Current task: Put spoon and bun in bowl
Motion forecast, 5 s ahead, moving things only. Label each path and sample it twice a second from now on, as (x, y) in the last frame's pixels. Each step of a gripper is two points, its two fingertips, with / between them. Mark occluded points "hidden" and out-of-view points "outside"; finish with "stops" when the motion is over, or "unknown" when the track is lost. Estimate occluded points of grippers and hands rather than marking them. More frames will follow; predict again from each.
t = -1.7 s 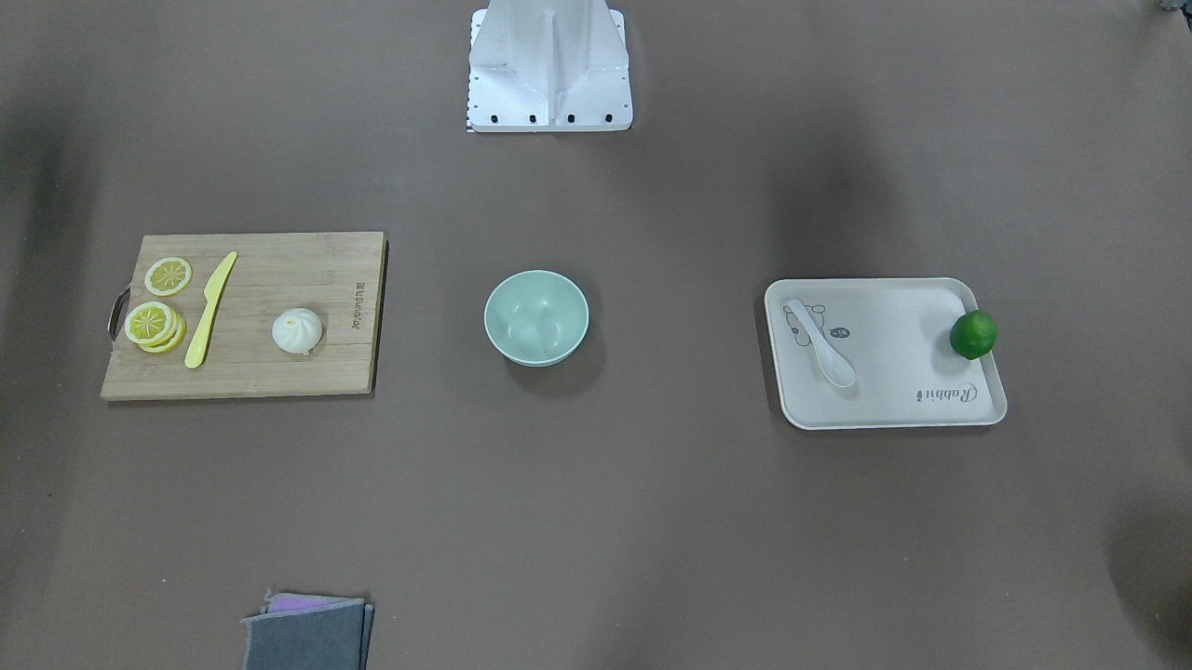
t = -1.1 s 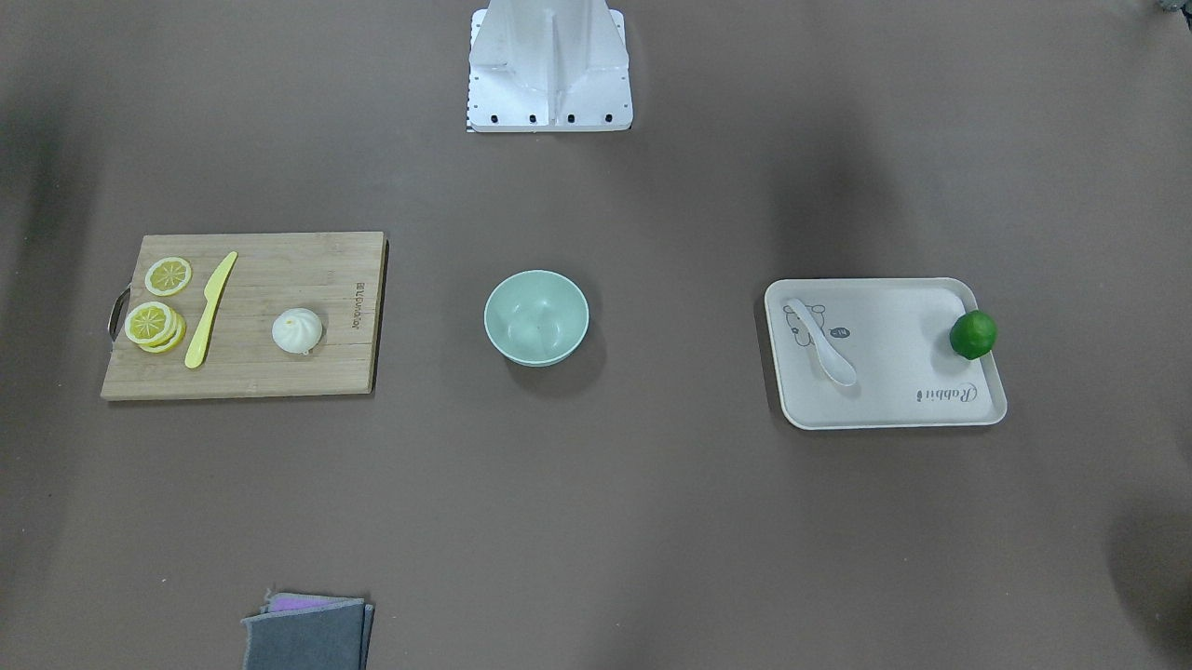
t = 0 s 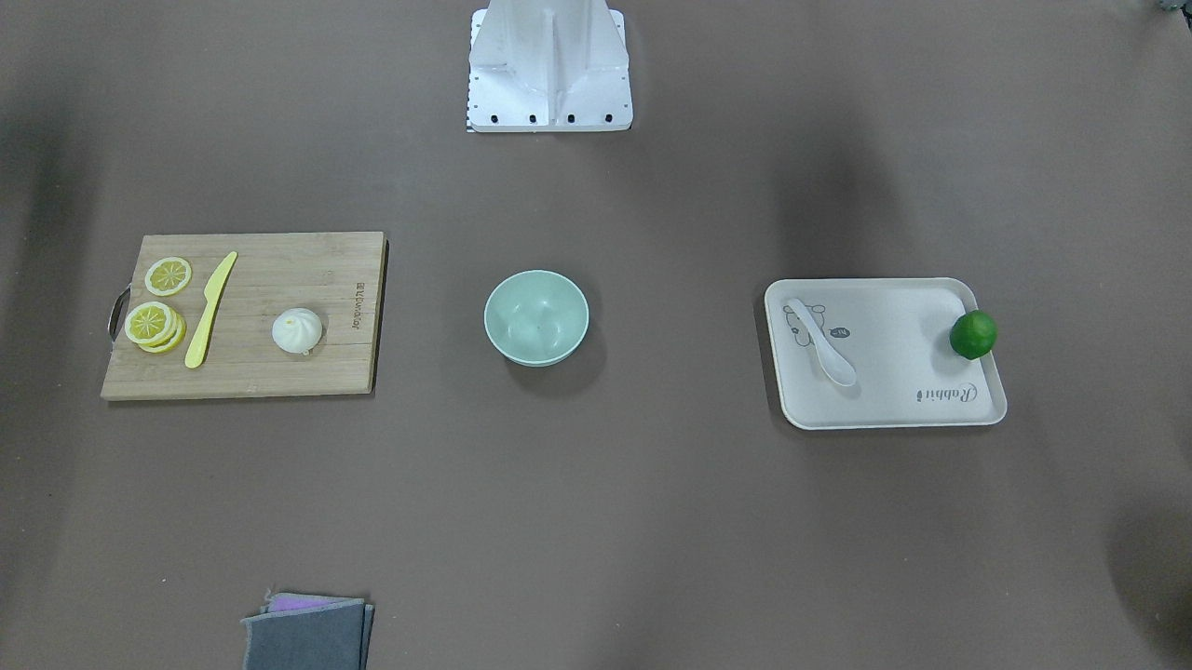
robot's left gripper: outside outside outside outside outside outside outside/(1156, 249) (1116, 317)/(1045, 295) (971, 340)/(904, 338) (873, 329)/(810, 334) (847, 321)/(787, 327)

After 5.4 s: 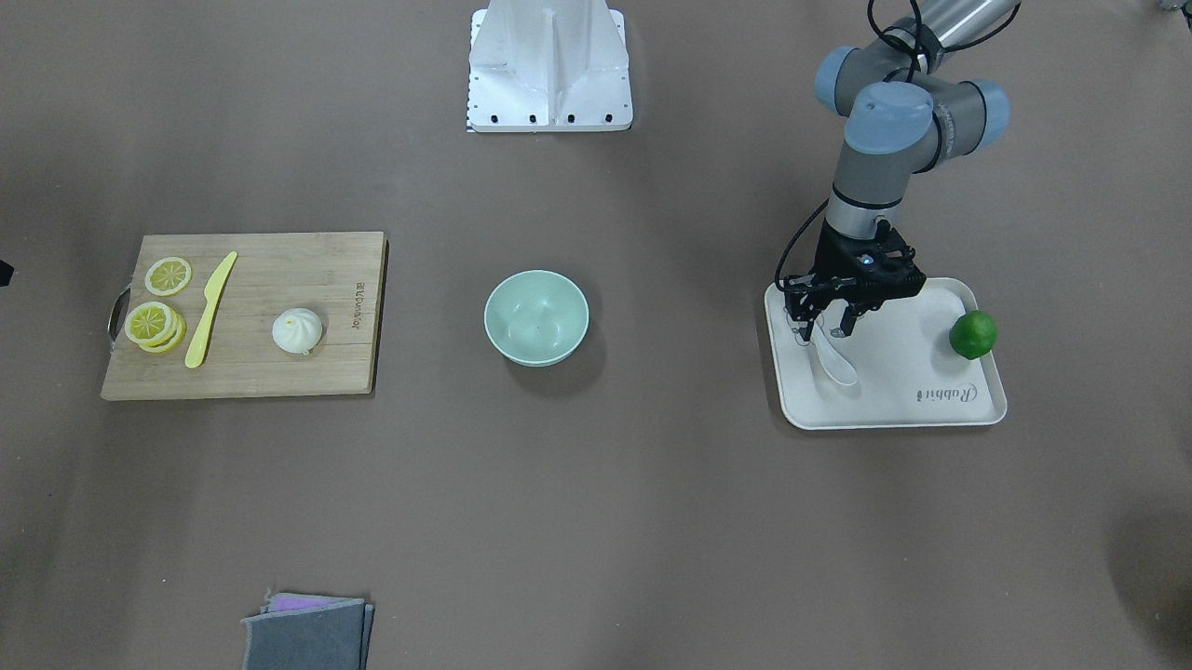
white ceramic spoon: (823, 344) (818, 348) (813, 352) (784, 358) (745, 364) (703, 367) (647, 354) (601, 338) (568, 318) (540, 302) (538, 307)
white steamed bun: (296, 329) (296, 329) (296, 329) (296, 329) (296, 329) (296, 330) (296, 331) (306, 335) (330, 343) (354, 349) (382, 344)
robot's left gripper: (838, 331)/(797, 335) (829, 338)/(793, 343) (808, 340)/(797, 341) (810, 325)/(806, 325) (760, 328)/(756, 329) (696, 342)/(692, 343) (641, 325)/(637, 326) (592, 322)/(588, 323) (554, 298)/(550, 299) (539, 279)/(535, 279) (559, 291)/(531, 292)
robot's right gripper: (6, 276)/outside (15, 278)/outside (16, 278)/outside (46, 282)/outside (211, 307)/(133, 310) (320, 314)/(250, 316) (327, 324)/(270, 326) (313, 331)/(288, 332) (337, 340)/(318, 340) (359, 344)/(348, 344) (373, 342)/(362, 343)

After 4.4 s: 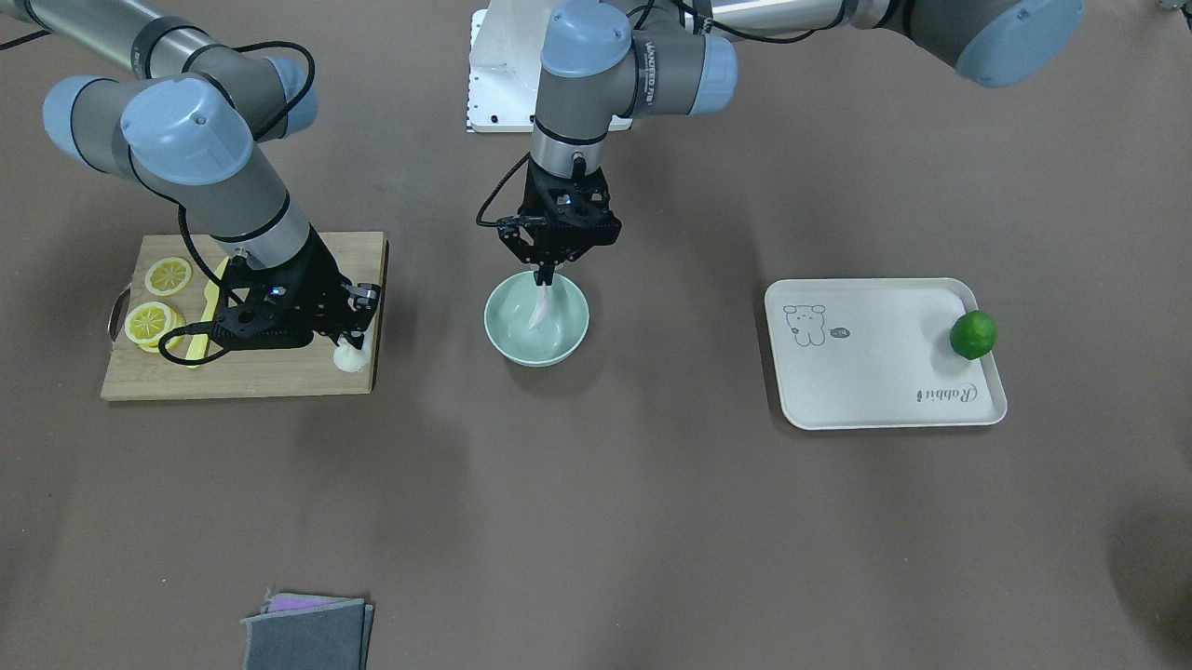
white steamed bun: (350, 350) (378, 344) (406, 339) (456, 337) (506, 334) (532, 334) stops
robot's left gripper: (540, 281)/(537, 281) (550, 288)/(533, 289) (644, 306)/(575, 303) (809, 326)/(732, 316) (948, 337)/(864, 325) (988, 339)/(903, 329) (1042, 342)/(957, 337) (1179, 296)/(1098, 296) outside outside outside
robot's right gripper: (357, 343)/(346, 344) (370, 343)/(359, 343) (424, 329)/(413, 330) (503, 306)/(493, 307) (551, 316)/(538, 317) (556, 306)/(487, 312) (367, 311)/(286, 325) (105, 340)/(5, 356) outside outside outside

